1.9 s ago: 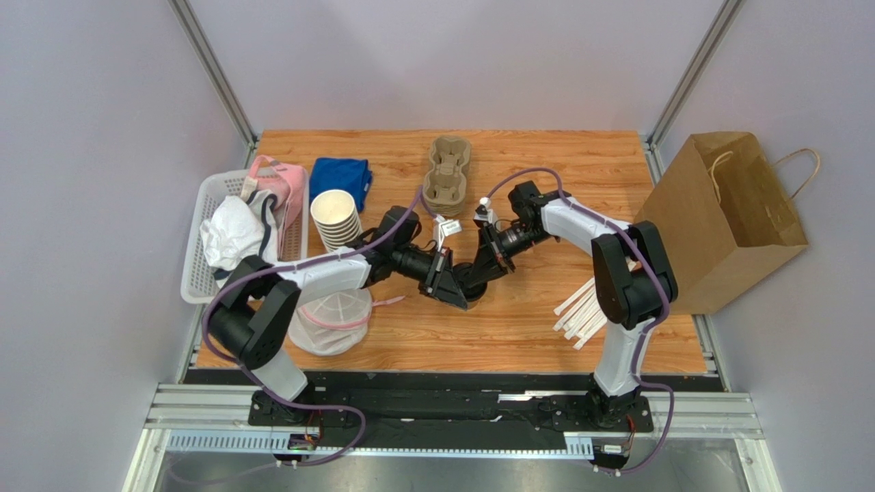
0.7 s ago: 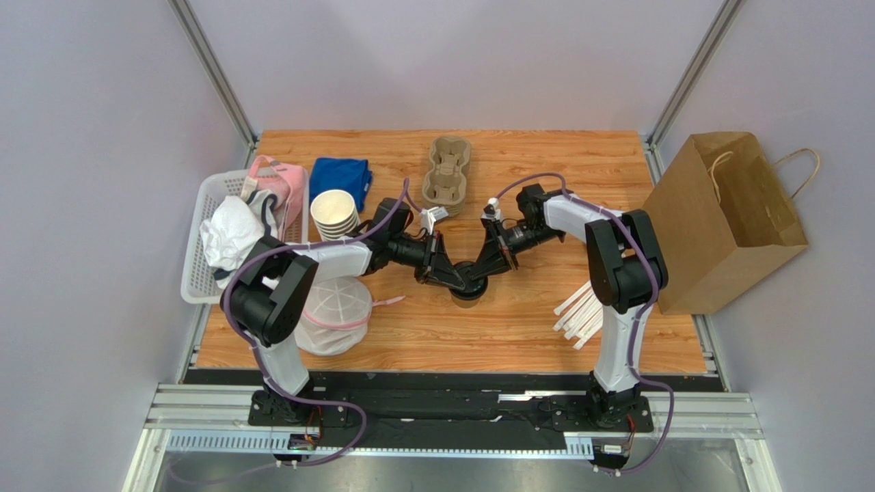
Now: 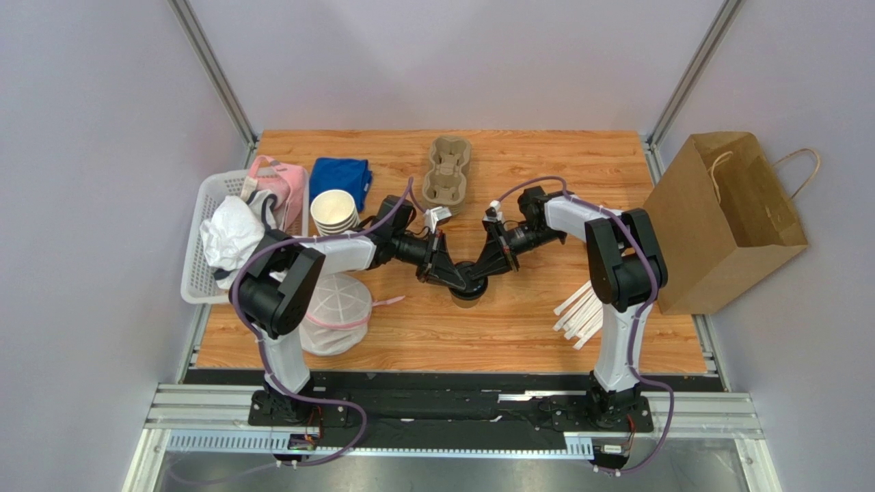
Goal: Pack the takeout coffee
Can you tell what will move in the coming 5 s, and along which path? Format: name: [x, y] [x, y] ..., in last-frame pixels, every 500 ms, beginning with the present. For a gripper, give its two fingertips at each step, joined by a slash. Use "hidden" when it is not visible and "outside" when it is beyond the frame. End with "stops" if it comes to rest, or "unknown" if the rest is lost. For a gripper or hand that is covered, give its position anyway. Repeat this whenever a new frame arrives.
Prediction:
coffee cup with black lid: [468, 287] [467, 284] [465, 282] [465, 281] [466, 279] [466, 278] [466, 277] [470, 275] [472, 270] [469, 266] [465, 264]
robot's left gripper: [463, 286]/[463, 286] [466, 279]/[466, 279] [463, 277]/[463, 277] [463, 278]/[463, 278] [466, 276]/[466, 276] [464, 252]/[472, 255] [445, 279]/[450, 283] [451, 286]/[463, 287] [452, 270]/[466, 271] [452, 255]/[465, 255] [442, 246]/[453, 246]
robot's right gripper: [471, 277]/[472, 277] [474, 272]/[474, 272] [471, 257]/[472, 258] [472, 270]/[473, 270] [472, 263]/[473, 264] [477, 239]/[488, 241] [477, 246]/[488, 247] [473, 246]/[485, 252] [480, 257]/[492, 265] [481, 260]/[492, 270] [480, 247]/[488, 255]

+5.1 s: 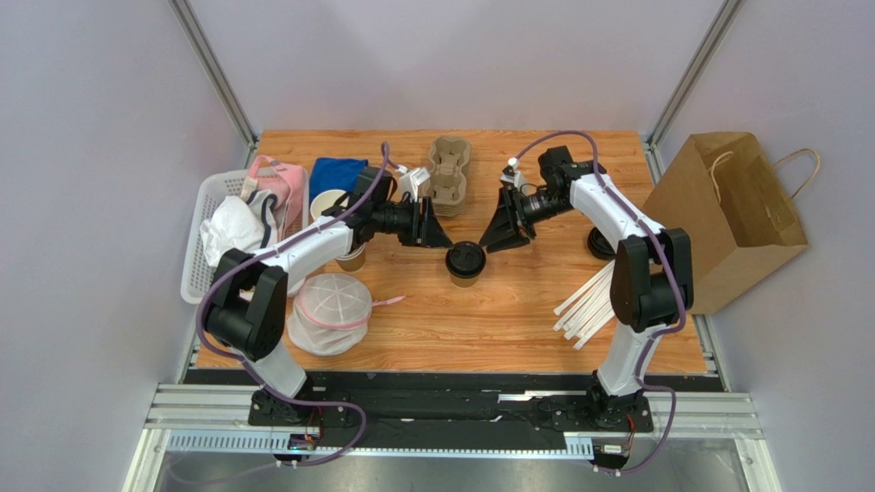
coffee cup with black lid: [465, 264] [465, 264] [465, 264] [465, 264] [465, 264] [465, 264] [465, 264] [460, 259] [439, 240] [417, 231] [413, 239]
robot's left gripper: [445, 245]/[453, 245] [462, 259]/[465, 259] [463, 254]/[470, 254] [423, 188]/[440, 200] [352, 175]/[377, 188] [352, 191]/[375, 201] [352, 189]/[374, 197] [348, 186]/[370, 192] [338, 184]/[358, 184] [330, 186]/[350, 184] [330, 188]/[348, 185]
robot's right gripper: [480, 244]/[487, 250] [471, 256]/[473, 257] [467, 242]/[474, 248] [460, 235]/[486, 222] [462, 263]/[488, 239] [459, 266]/[486, 242] [457, 268]/[481, 245] [457, 264]/[477, 244] [430, 241]/[449, 222] [411, 238]/[429, 217] [406, 242]/[428, 214]

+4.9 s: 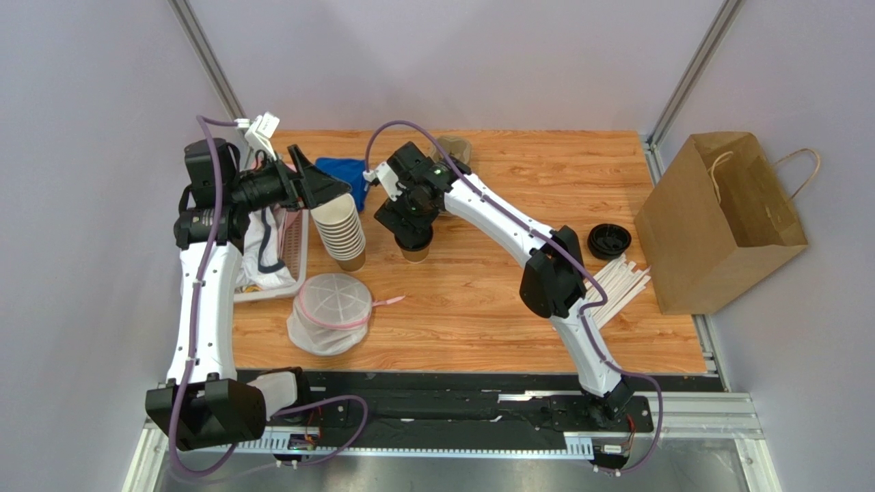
robot's left gripper: [330, 188]/[349, 185] [316, 170]/[340, 172] [296, 184]/[329, 194] [292, 161]/[325, 171] [288, 167]/[323, 177] stops
robot's right gripper: [406, 243]/[428, 215] [417, 215]/[444, 185] [535, 215]/[571, 200] [494, 168]/[514, 166] [460, 162]/[472, 162] [451, 172]/[461, 171] [456, 174]/[466, 173] stops

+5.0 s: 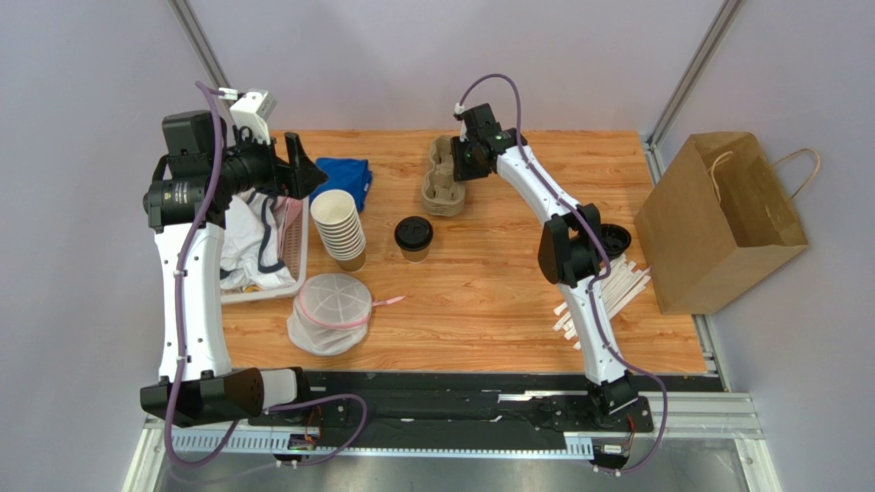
single cardboard cup carrier: [446, 174] [446, 174] [446, 174] [446, 174] [444, 174] [442, 172] [444, 156] [448, 153] [447, 199] [432, 291] [411, 323]
robot's left gripper: [294, 168]/[327, 175] [296, 168]/[328, 175] [297, 168]/[329, 174] [298, 168]/[329, 175] [298, 168]/[330, 175] [299, 166]/[330, 173] [303, 153]/[333, 161] [319, 144]/[348, 155] [317, 145]/[347, 157] [313, 161]/[344, 174] [313, 165]/[344, 179]
robot's right gripper: [457, 179]/[467, 178] [457, 178]/[467, 176] [457, 178]/[465, 176] [457, 174]/[465, 173] [459, 174]/[463, 173] [460, 173]/[461, 173] [456, 147]/[456, 147] [459, 150]/[460, 150] [468, 175]/[469, 175] [450, 307]/[450, 307] [422, 312]/[422, 312]

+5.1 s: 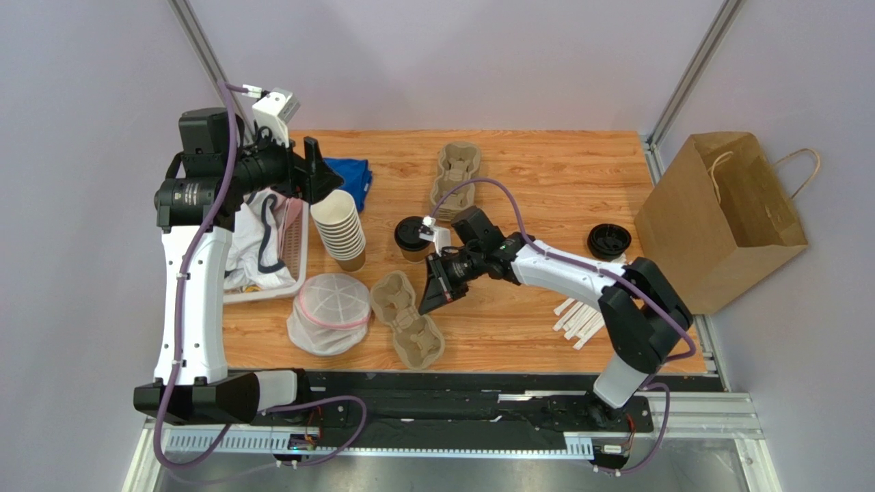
brown paper bag: [718, 221] [718, 221] [718, 221] [718, 221] [718, 221] [724, 200] [680, 145] [541, 215] [551, 217] [553, 227] [517, 241]
robot's left gripper: [312, 165]/[343, 179] [308, 170]/[341, 185] [315, 186]/[345, 203] [311, 184]/[343, 204] [311, 182]/[343, 202] [310, 182]/[343, 203] [311, 182]/[343, 202] [308, 182]/[341, 201] [310, 182]/[342, 199] [312, 183]/[344, 199] [315, 187]/[346, 203]
robot's right gripper: [420, 311]/[420, 311] [415, 301]/[429, 300] [559, 161]/[596, 144] [736, 184]/[805, 182] [716, 222]/[764, 220] [738, 210]/[739, 210] [672, 158]/[673, 158] [564, 220]/[564, 220] [574, 217]/[574, 217] [555, 234]/[556, 234] [527, 205]/[560, 185]

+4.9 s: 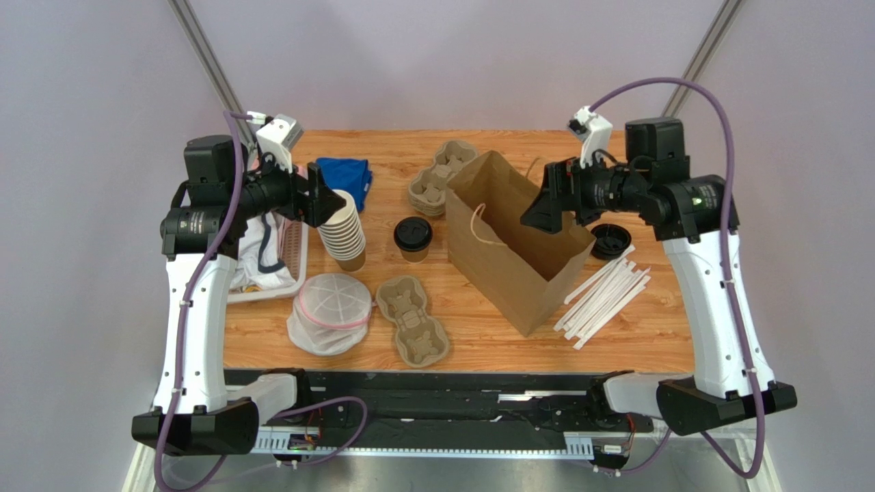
brown paper bag: [518, 241] [514, 243] [513, 243] [513, 244] [520, 251] [529, 259] [530, 261] [531, 265] [525, 263] [519, 261] [506, 263]
robot's left gripper: [314, 185]/[345, 200] [318, 189]/[348, 205] [318, 189]/[348, 205] [321, 196]/[350, 211] [321, 199]/[350, 215] [324, 197]/[352, 210] [330, 201]/[356, 214] [333, 209]/[357, 225] [335, 211]/[357, 229] [380, 242]/[396, 267] [384, 260]/[403, 282]
robot's right gripper: [523, 219]/[555, 205] [539, 169]/[574, 137] [509, 174]/[528, 142] [507, 176]/[511, 169] [530, 172]/[531, 172] [539, 166]/[573, 155] [512, 205]/[524, 160] [506, 195]/[509, 168] [513, 174]/[513, 174] [525, 176]/[525, 176] [530, 178]/[530, 178]

